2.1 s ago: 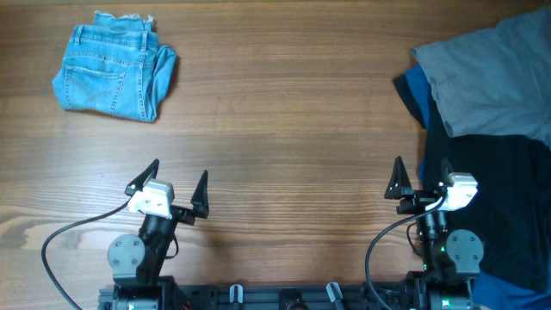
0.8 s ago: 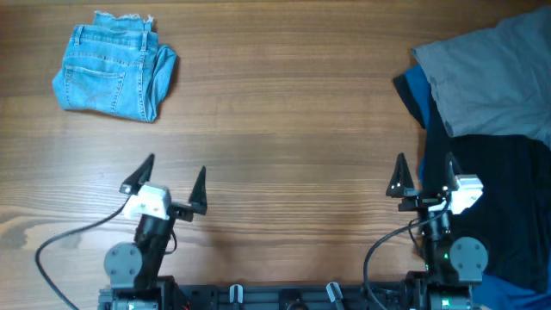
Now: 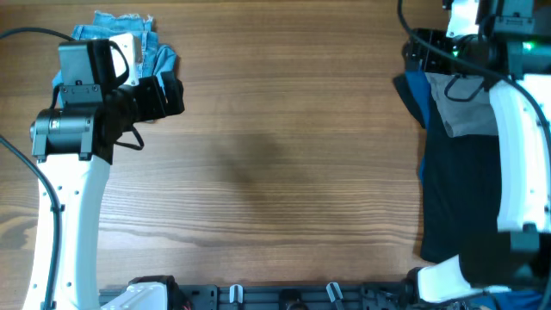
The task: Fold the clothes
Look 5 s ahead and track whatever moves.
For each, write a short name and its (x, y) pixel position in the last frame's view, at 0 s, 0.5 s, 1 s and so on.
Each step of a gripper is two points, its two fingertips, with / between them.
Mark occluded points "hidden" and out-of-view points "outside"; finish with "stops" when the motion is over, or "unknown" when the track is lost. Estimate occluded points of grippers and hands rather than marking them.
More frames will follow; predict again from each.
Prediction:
grey shorts: (492, 82) (492, 82) (492, 82) (492, 82) (492, 82) (492, 82) (492, 80) (426, 94) (248, 150) (244, 151) (279, 125)
robot's left gripper: (135, 95)/(181, 87) (138, 93)/(184, 85) (139, 93)/(184, 85) (139, 93)/(184, 85) (139, 91)/(184, 84) (139, 91)/(184, 83) (139, 91)/(184, 83) (139, 91)/(182, 83) (104, 90)/(156, 80) (148, 88)/(190, 86) (147, 86)/(192, 84)
robot's right gripper: (407, 52)/(449, 58) (441, 109)/(469, 124) (433, 93)/(460, 100) (430, 113)/(460, 119) (433, 110)/(455, 114) (467, 104)/(491, 131) (499, 112)/(504, 139) (488, 70)/(488, 71) (316, 93)/(342, 97) (340, 125)/(362, 132) outside

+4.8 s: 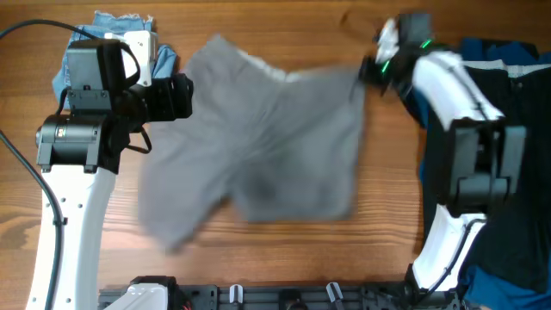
grey shorts: (254, 142) (307, 106) (312, 107) (311, 109) (314, 93) (331, 99) (334, 99) (400, 113) (400, 113) (397, 113) (368, 114)
robot's left gripper: (148, 88)/(191, 86) (160, 99)/(192, 98) (214, 117)/(241, 120) (213, 119)/(245, 124) (212, 121)/(246, 126) (211, 120)/(247, 126) (211, 120)/(247, 125) (211, 119)/(248, 125) (282, 89)/(305, 94) (317, 102)/(317, 102) (171, 77)/(198, 71)
robot's right gripper: (363, 71)/(364, 71) (366, 72)/(388, 83) (339, 142)/(368, 148) (349, 43)/(355, 43) (358, 115)/(382, 122) (405, 91)/(438, 100) (419, 121)/(437, 133) (528, 46)/outside (426, 64)/(460, 83) (427, 67)/(457, 85) (371, 95)/(400, 104)

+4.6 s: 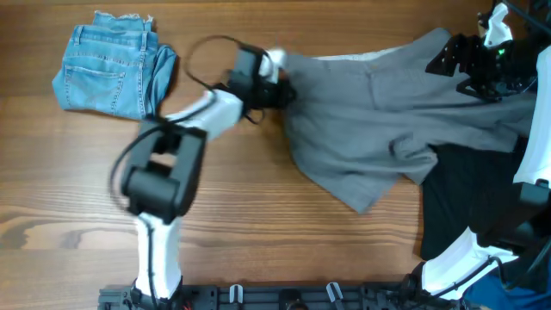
grey shorts: (396, 113) (362, 114) (327, 115) (293, 116) (292, 116) (291, 116) (288, 116) (278, 115) (282, 107) (270, 95) (382, 27)
robot's left gripper: (296, 92)/(296, 92) (172, 77)/(199, 72) (176, 95)/(201, 93) (173, 128)/(201, 123) (182, 159)/(188, 158) (183, 167)/(183, 167) (133, 131)/(133, 131) (132, 140)/(133, 140) (111, 43)/(111, 43) outside outside
robot's right gripper: (426, 71)/(456, 89) (338, 117)/(361, 121) (303, 153)/(304, 153) (383, 122)/(418, 132) (359, 187)/(386, 204) (370, 202)/(370, 203) (420, 125)/(420, 125) (426, 127)/(427, 127) (481, 31)/(481, 31) outside outside

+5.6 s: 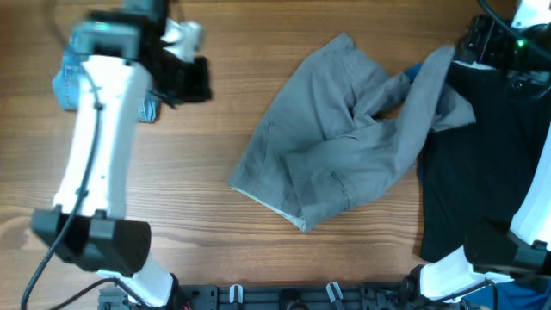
grey shorts: (347, 138) (347, 138) (312, 110) (312, 110) (310, 111) (298, 114) (284, 114) (287, 109) (293, 96) (275, 129) (272, 130)
robot's left gripper: (201, 95)/(208, 94) (256, 168)/(256, 168) (185, 43)/(194, 40) (251, 107)/(265, 108) (251, 113)/(264, 113) (238, 121)/(238, 121) (219, 119)/(219, 119) (214, 114)/(214, 114) (174, 128)/(174, 128) (187, 190)/(187, 190) (137, 176)/(173, 150)
robot's right gripper: (459, 45)/(506, 59) (464, 29)/(506, 46) (417, 46)/(453, 59) (414, 55)/(450, 68) (414, 55)/(450, 68) (419, 55)/(454, 66) (384, 94)/(410, 106) (403, 99)/(403, 99) (443, 26)/(444, 27) (344, 39)/(345, 39) (312, 40)/(346, 41)

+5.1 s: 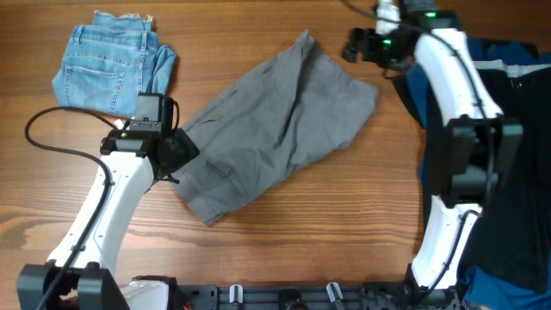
grey shorts: (271, 130) (269, 133) (268, 135) (269, 135) (277, 135) (282, 135) (285, 139) (288, 141) stops
robot's left gripper: (147, 177)/(183, 152) (183, 151)/(189, 147) (148, 122)/(171, 106) (192, 156)/(220, 145) (192, 175)/(220, 164) (193, 174)/(218, 164) (189, 138)/(216, 129) (248, 130)/(251, 130) (209, 109)/(225, 102) (166, 159)/(199, 139) (177, 163)/(204, 149)
robot's right gripper: (342, 55)/(377, 62) (359, 120)/(359, 120) (361, 82)/(391, 87) (319, 66)/(341, 64) (357, 53)/(358, 53) (378, 106)/(379, 106) (382, 152)/(385, 154) (353, 136)/(357, 137) (346, 168)/(349, 169) (314, 143)/(315, 143) (312, 150)/(313, 150)

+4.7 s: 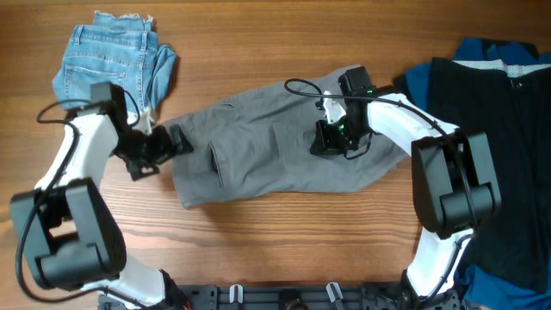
grey shorts: (286, 142) (288, 146) (262, 149) (262, 154) (275, 156) (275, 156) (277, 157) (277, 159) (275, 161) (271, 165) (268, 169)
robot's left gripper: (161, 169)/(193, 150) (194, 156)/(209, 150) (149, 144)/(149, 144) (244, 118)/(246, 118) (280, 145)/(320, 147) (229, 126)/(233, 125) (244, 183)/(244, 183) (244, 184)/(259, 180) (235, 173)/(239, 172) (227, 201)/(235, 199) (218, 173)/(228, 170)
robot's right gripper: (312, 151)/(313, 151) (313, 151)/(313, 151) (325, 127)/(325, 127) (340, 125)/(341, 125) (335, 126)/(351, 128) (286, 164)/(291, 163) (317, 171)/(317, 171) (310, 202)/(311, 202) (311, 155)/(311, 155) (309, 215)/(311, 215) (310, 165)/(310, 165)

